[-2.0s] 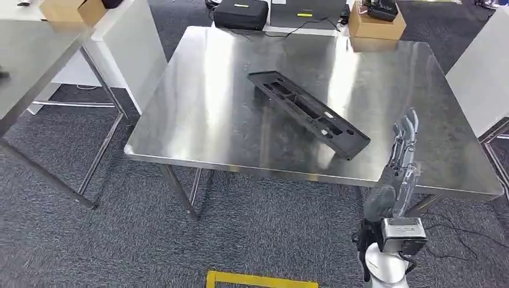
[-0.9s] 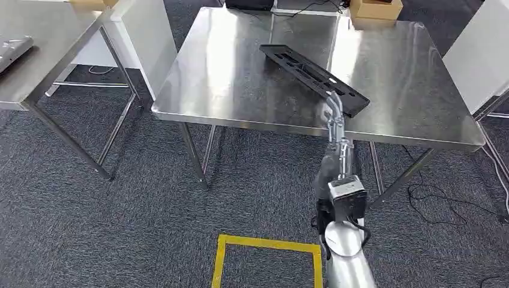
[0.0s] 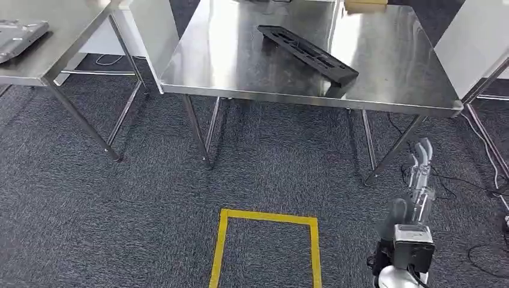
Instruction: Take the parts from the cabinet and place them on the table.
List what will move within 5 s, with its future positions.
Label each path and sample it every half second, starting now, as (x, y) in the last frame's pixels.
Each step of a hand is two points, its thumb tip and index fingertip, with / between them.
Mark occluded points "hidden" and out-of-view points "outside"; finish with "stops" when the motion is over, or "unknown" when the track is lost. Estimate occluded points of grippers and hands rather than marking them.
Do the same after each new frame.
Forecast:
right robot hand: (429, 189)/(425, 139) (415, 185)/(409, 137) (404, 181)/(396, 134) (408, 182)/(403, 136) (422, 193)/(417, 146) (439, 206)/(434, 156) (463, 227)/(461, 174) (484, 247)/(481, 189) (490, 257)/(484, 198) (465, 262)/(460, 210) (416, 281)/(411, 239)

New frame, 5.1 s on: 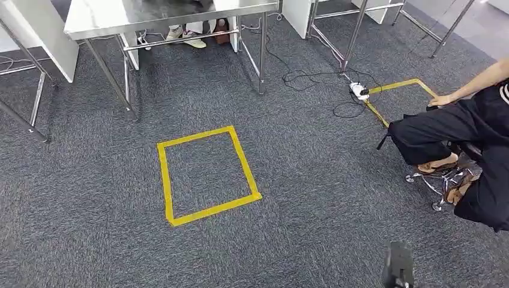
human hand on the left: (432, 105)/(428, 107) (386, 90)/(382, 92) (339, 73)/(335, 76) (297, 64)/(293, 66) (254, 62)/(251, 65) (208, 63)/(205, 66) (164, 71)/(161, 74) (120, 80)/(118, 83) (78, 94)/(76, 98) (45, 110)/(43, 114) outside
human hand on the right: outside (458, 140)/(463, 144) (427, 120)/(431, 124) (381, 98)/(385, 102) (336, 87)/(340, 89) (289, 76)/(294, 78) (249, 74)/(253, 76) (208, 72)/(212, 75) (172, 76)/(177, 78) (126, 88)/(131, 90) (83, 104)/(89, 105)

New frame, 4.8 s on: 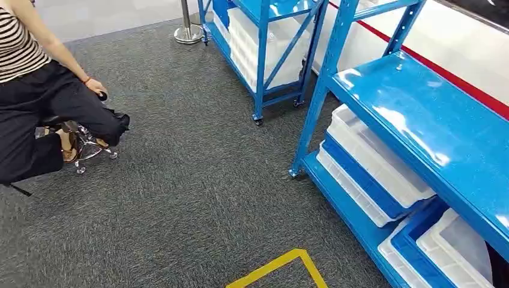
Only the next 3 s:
human hand on the right: (101, 95)/(107, 96) (52, 120)/(58, 121) (14, 141)/(21, 141) outside outside outside outside

